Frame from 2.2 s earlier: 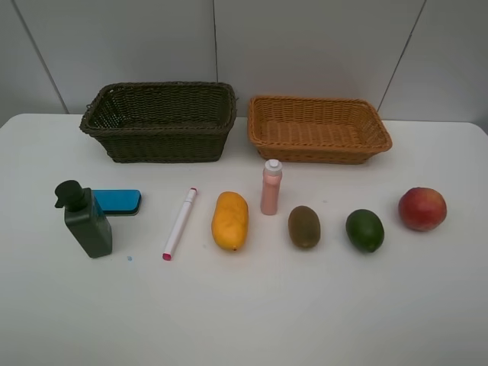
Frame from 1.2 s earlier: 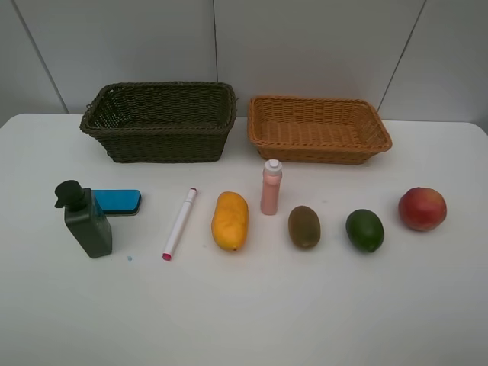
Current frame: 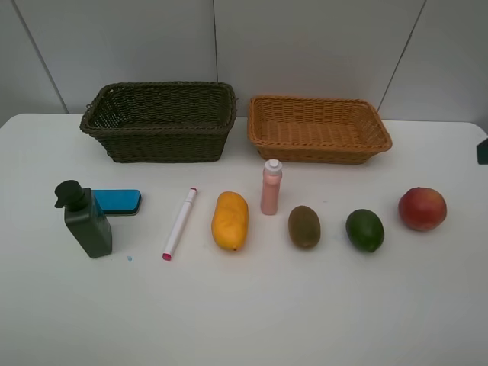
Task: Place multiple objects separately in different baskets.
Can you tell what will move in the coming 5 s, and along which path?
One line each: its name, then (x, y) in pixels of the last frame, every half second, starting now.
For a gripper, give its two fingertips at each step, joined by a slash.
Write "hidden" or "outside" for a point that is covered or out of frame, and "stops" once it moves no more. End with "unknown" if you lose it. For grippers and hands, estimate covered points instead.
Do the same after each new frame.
red pomegranate: (422, 209) (422, 209) (422, 209) (420, 208) (420, 208) (421, 209) (422, 209) (425, 200) (433, 164) (421, 112) (388, 73)
black robot gripper: (478, 163)/(486, 172) (427, 170)/(486, 175) (403, 191)/(457, 199) (394, 205)/(445, 212) (392, 214)/(443, 221) (394, 214)/(443, 220) (395, 214)/(443, 220) (398, 206)/(446, 212) (404, 169)/(454, 177) (393, 118)/(442, 125) (363, 78)/(408, 83)

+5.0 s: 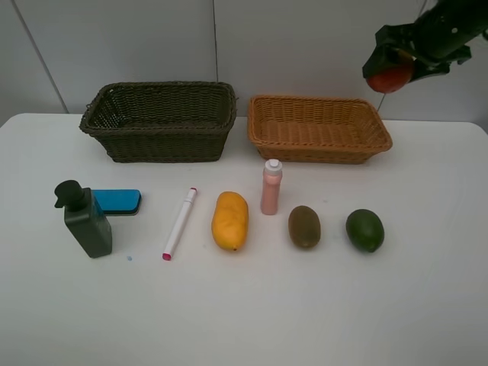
red pomegranate: (390, 72) (369, 91) (348, 110) (346, 110) (345, 109) (322, 120) (312, 123) stops
black robot gripper: (364, 76)/(410, 82) (347, 95)/(387, 98) (329, 114)/(364, 115) (327, 114)/(363, 116) (324, 113)/(362, 115) (324, 111)/(360, 113) (329, 103)/(367, 106) (339, 92)/(380, 94) (353, 124)/(399, 128) (352, 177)/(402, 182) (346, 199)/(396, 204)

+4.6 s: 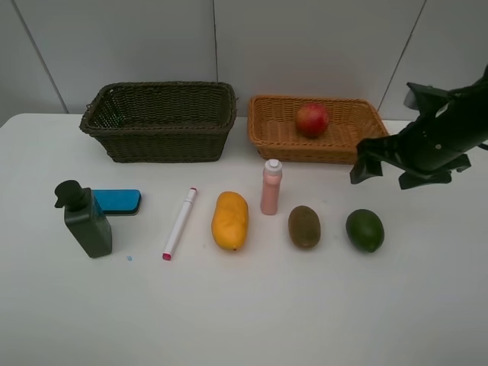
green avocado: (364, 230) (364, 230) (364, 230) (365, 231) (365, 231) (366, 232) (364, 214) (359, 168) (354, 125) (349, 113) (357, 123)
black robot gripper: (352, 183)/(402, 188) (345, 201)/(395, 207) (339, 220)/(388, 225) (337, 231)/(383, 234) (341, 231)/(382, 233) (341, 232)/(383, 234) (339, 214)/(382, 216) (335, 169)/(377, 170) (331, 126)/(372, 127) (328, 112)/(365, 112) (338, 120)/(373, 121)

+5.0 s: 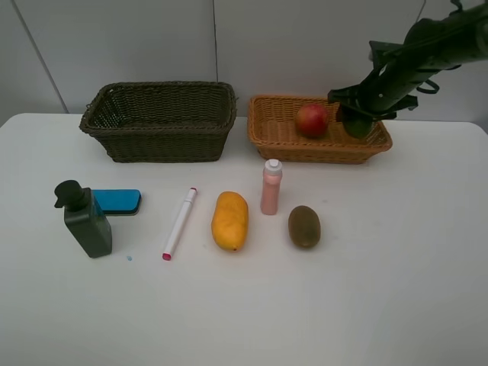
green avocado: (357, 123) (355, 121) (348, 119) (344, 120) (345, 122) (345, 122) hidden hidden hidden (345, 123) (345, 123)
black robot gripper: (338, 120)/(373, 121) (336, 118)/(371, 119) (336, 114)/(371, 119) (334, 108)/(375, 110) (336, 110)/(381, 111) (315, 155)/(364, 155) (294, 190)/(347, 189) (283, 208)/(338, 206) (280, 224)/(333, 222) (277, 235)/(328, 233) (274, 235)/(324, 233)

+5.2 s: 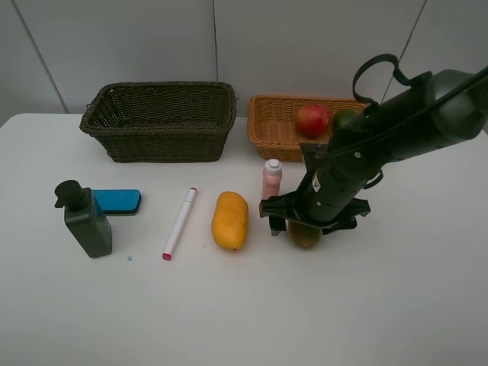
brown kiwi: (304, 226) (302, 227) (303, 228) (307, 222) (321, 195) (337, 155) (343, 142) (348, 129) (358, 123) (357, 122) (360, 132)
black robot gripper: (274, 235)/(323, 233) (282, 235)/(318, 233) (283, 235)/(319, 233) (287, 230)/(323, 227) (301, 202)/(340, 198) (317, 161)/(355, 157) (324, 144)/(360, 144) (331, 128)/(364, 130) (342, 122)/(373, 125) (341, 121)/(372, 124) (340, 125)/(379, 124)

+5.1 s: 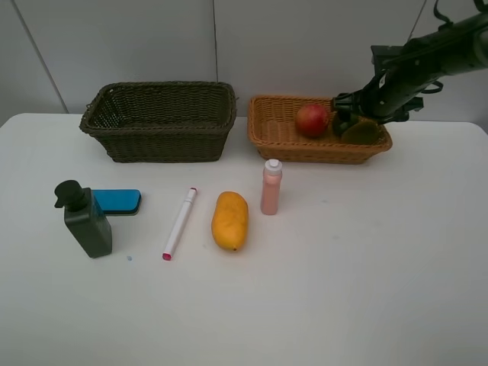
black robot gripper: (340, 126)/(380, 124) (339, 121)/(379, 120) (313, 121)/(356, 122) (272, 137)/(319, 135) (251, 160)/(302, 157) (246, 184)/(296, 182) (244, 191)/(293, 188) (257, 190)/(285, 186) (262, 189)/(282, 186) stops

